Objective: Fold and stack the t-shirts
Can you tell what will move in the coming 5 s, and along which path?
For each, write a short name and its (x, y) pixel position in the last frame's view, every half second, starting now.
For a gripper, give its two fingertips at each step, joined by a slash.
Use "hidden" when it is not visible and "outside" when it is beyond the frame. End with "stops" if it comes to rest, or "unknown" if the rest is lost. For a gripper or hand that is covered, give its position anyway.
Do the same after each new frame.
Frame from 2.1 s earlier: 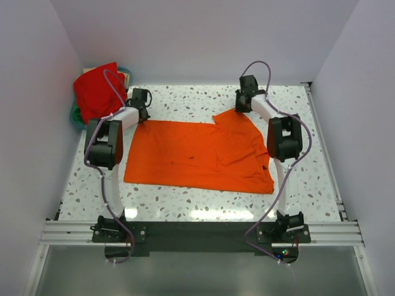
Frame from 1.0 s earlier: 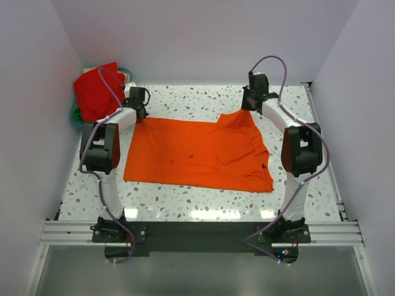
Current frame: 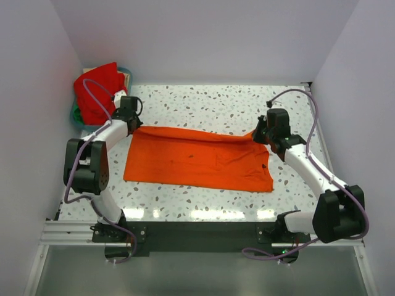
robot's left gripper: (133, 125)/(133, 125) (132, 132)/(133, 132) (132, 137)/(132, 137) (126, 148)/(134, 142) (134, 144)/(140, 140) (136, 149)/(142, 145) stops
robot's right gripper: (253, 134)/(253, 134) (254, 146)/(254, 146) (254, 157)/(254, 157) (249, 166)/(257, 168) (243, 156)/(252, 158) (225, 145)/(236, 145) (222, 151)/(225, 151) (222, 161)/(222, 161) (215, 169)/(215, 169) (221, 156)/(230, 154) (221, 161)/(227, 158)

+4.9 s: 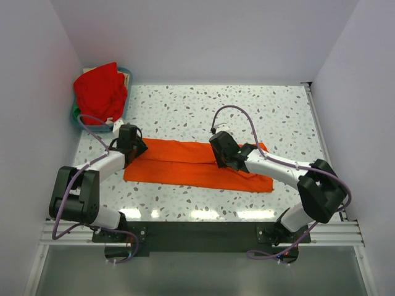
robot's left gripper: (138, 150)/(144, 146) (139, 150)/(144, 146) (139, 151)/(144, 147) (139, 151)/(145, 147) (139, 151)/(145, 146) (139, 151)/(145, 147) (139, 151)/(145, 147) (139, 151)/(145, 147) (139, 151)/(146, 146) (142, 149)/(150, 143) (146, 144)/(154, 139)
robot's right gripper: (221, 160)/(228, 157) (220, 163)/(226, 161) (222, 165)/(225, 164) (223, 168)/(229, 166) (225, 169)/(229, 168) (224, 170)/(224, 170) (218, 170)/(218, 170) (214, 170)/(214, 170) (207, 169)/(217, 168) (250, 142)/(262, 146) (260, 143)/(270, 149)

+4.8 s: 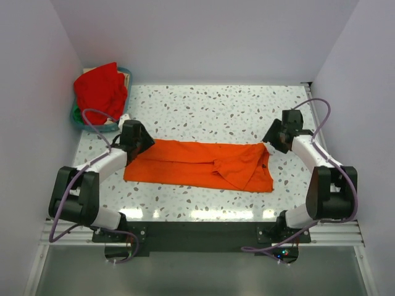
orange t-shirt: (198, 165) (199, 165) (200, 165) (200, 165) (200, 165) (201, 164) (208, 154) (220, 145) (221, 144) (221, 144) (218, 148)
robot's left gripper: (145, 145)/(153, 140) (145, 148)/(153, 143) (144, 149)/(151, 144) (143, 148)/(152, 142) (142, 153)/(149, 149) (155, 167)/(159, 165) (172, 168)/(175, 167) (220, 170)/(226, 168) (212, 155)/(219, 156) (200, 167)/(205, 168) (197, 177)/(202, 177)
robot's right gripper: (264, 141)/(275, 147) (261, 145)/(264, 147) (270, 149)/(270, 149) (268, 149)/(275, 154) (252, 149)/(261, 153) (244, 167)/(253, 171) (243, 129)/(251, 133) (226, 99)/(238, 101) (233, 99)/(249, 101) (234, 106)/(244, 108) (215, 114)/(225, 114)

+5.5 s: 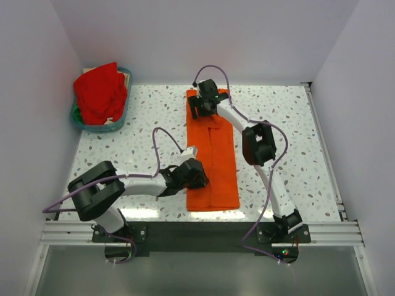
orange t-shirt: (212, 152) (212, 152) (212, 152) (212, 152) (212, 152) (212, 153) (211, 152) (210, 140) (210, 133) stops
robot's left gripper: (202, 181)/(208, 180) (196, 177)/(203, 176) (182, 200)/(190, 199) (184, 204)/(191, 204) (187, 205)/(192, 205) (190, 208)/(190, 208) (189, 210)/(189, 210) (198, 168)/(198, 168) (194, 143)/(194, 143) (191, 136)/(191, 136) (183, 132)/(191, 129)
robot's right gripper: (193, 117)/(206, 113) (208, 113)/(222, 112) (234, 177)/(244, 178) (236, 195)/(245, 196) (235, 204)/(243, 206) (236, 207)/(236, 207) (238, 206)/(238, 206) (226, 162)/(226, 162) (224, 143)/(224, 143) (228, 137)/(228, 137) (228, 128)/(236, 133)

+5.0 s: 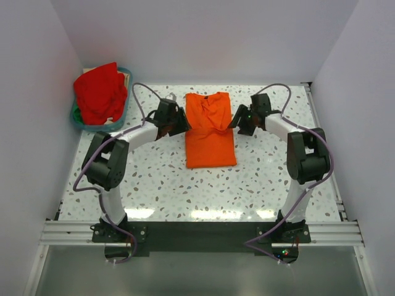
orange t-shirt: (210, 131) (210, 131) (210, 131) (210, 131) (210, 131) (209, 132) (203, 148) (198, 160) stops
robot's left gripper: (182, 131)/(191, 128) (198, 131)/(198, 131) (195, 129)/(195, 129) (191, 127)/(193, 127) (206, 123)/(208, 123) (206, 132)/(208, 131) (199, 150)/(201, 149) (185, 159)/(192, 159) (166, 192)/(172, 190) (167, 198)/(172, 196) (169, 199)/(174, 198)
robot's right gripper: (229, 127)/(237, 132) (214, 131)/(220, 132) (219, 127)/(224, 128) (226, 124)/(231, 125) (213, 122)/(219, 122) (214, 132)/(219, 132) (208, 151)/(213, 150) (210, 166)/(218, 166) (222, 195)/(229, 198) (221, 198)/(227, 200) (220, 198)/(224, 200)

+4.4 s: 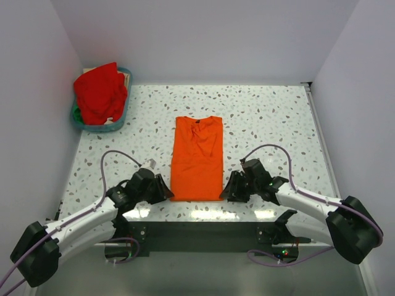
orange t-shirt: (197, 160) (197, 160) (197, 160) (198, 159) (198, 149) (199, 139) (199, 131) stops
robot's left gripper: (167, 196)/(173, 195) (169, 199)/(174, 197) (173, 200)/(173, 200) (177, 192)/(177, 192) (183, 167)/(183, 167) (182, 119)/(182, 119) (169, 114)/(175, 110) (174, 105)/(181, 102) (174, 113)/(181, 111) stops
robot's right gripper: (220, 197)/(227, 199) (220, 198)/(225, 201) (221, 199)/(222, 199) (223, 191)/(223, 191) (222, 168)/(222, 168) (220, 117)/(220, 117) (213, 108)/(222, 112) (210, 108)/(220, 111) (213, 108)/(221, 110) (215, 107)/(218, 108) (215, 108)/(218, 109)

